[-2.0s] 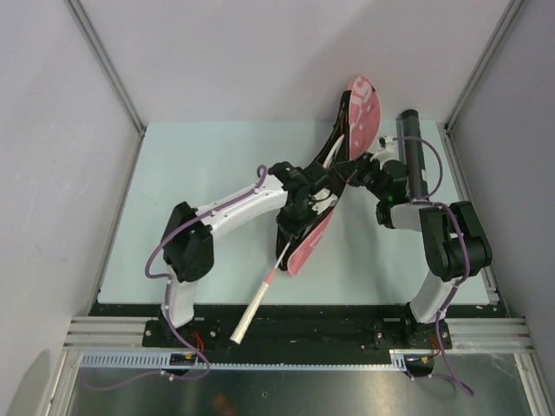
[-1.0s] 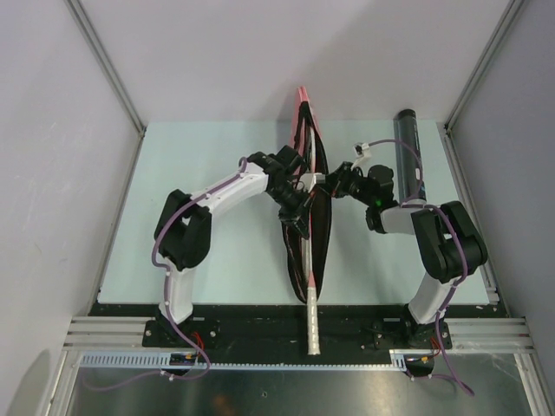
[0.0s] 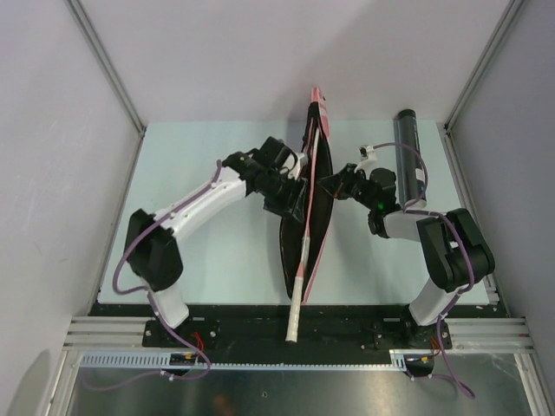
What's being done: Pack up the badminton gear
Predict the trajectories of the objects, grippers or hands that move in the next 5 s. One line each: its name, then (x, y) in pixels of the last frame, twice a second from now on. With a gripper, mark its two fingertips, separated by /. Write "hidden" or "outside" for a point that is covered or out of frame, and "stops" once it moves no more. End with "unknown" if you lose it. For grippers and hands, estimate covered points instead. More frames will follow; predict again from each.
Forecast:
pink racket bag: (310, 195) (310, 195) (311, 194) (315, 192) (318, 190) (315, 195) (317, 198) (314, 193) (308, 192) (301, 202) (298, 215)
pink and white badminton racket: (308, 218) (308, 218) (310, 213) (316, 197) (321, 184) (320, 189) (322, 192) hidden hidden hidden hidden
robot's left gripper: (288, 217)/(303, 220) (295, 237)/(308, 242) (302, 236)/(302, 236) (314, 204)/(314, 204) (319, 198)/(319, 198) (307, 177)/(332, 183) (298, 184)/(319, 189) (307, 188)/(307, 188) (305, 189)/(305, 189) (298, 191)/(301, 189) (228, 149)/(249, 130)
robot's right gripper: (319, 180)/(319, 180) (321, 180)/(321, 180) (323, 180)/(323, 180) (321, 180)/(321, 180) (324, 178)/(324, 178) (325, 182)/(325, 182) (327, 185)/(327, 185) (308, 187)/(319, 187) (287, 225)/(309, 214) (304, 224)/(304, 224) (309, 231)/(310, 230)

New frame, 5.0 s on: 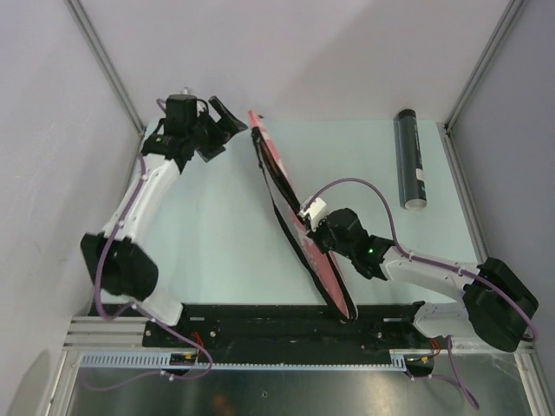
pink racket bag: (298, 217) (291, 228) (285, 225) (288, 230) (288, 232) (289, 234) (289, 235) (289, 236) (287, 234) (272, 218) (252, 204)
robot's left gripper: (227, 148)/(247, 128) (230, 162)/(245, 143) (224, 151)/(225, 150) (219, 165)/(219, 164) (218, 172)/(218, 172) (217, 172)/(217, 172) (218, 174)/(218, 173) (217, 175)/(218, 174) (216, 175)/(216, 175) (187, 176)/(187, 175) (159, 181)/(159, 181)
robot's right gripper: (308, 232)/(308, 232) (303, 240)/(303, 239) (301, 244)/(310, 229) (242, 193)/(257, 181) (226, 203)/(234, 186) (223, 199)/(227, 186) (218, 198)/(221, 187) (219, 189)/(219, 189) (226, 187)/(226, 187) (252, 200)/(252, 200) (318, 216)/(318, 216)

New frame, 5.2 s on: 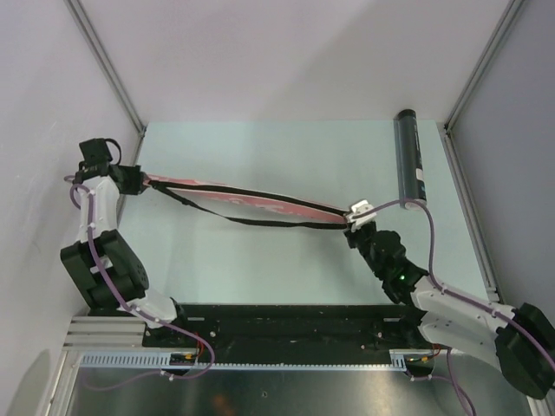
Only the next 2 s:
pink racket bag: (245, 199) (249, 196) (245, 188) (245, 180) (245, 181)
robot's left gripper: (147, 182)/(147, 181) (149, 181)/(149, 181) (156, 173)/(156, 173) (173, 180)/(181, 156) (193, 204)/(206, 182)
robot's right gripper: (345, 215)/(345, 215) (372, 213)/(372, 213) (365, 217)/(365, 217) (364, 193)/(371, 195) (368, 196)/(387, 201)

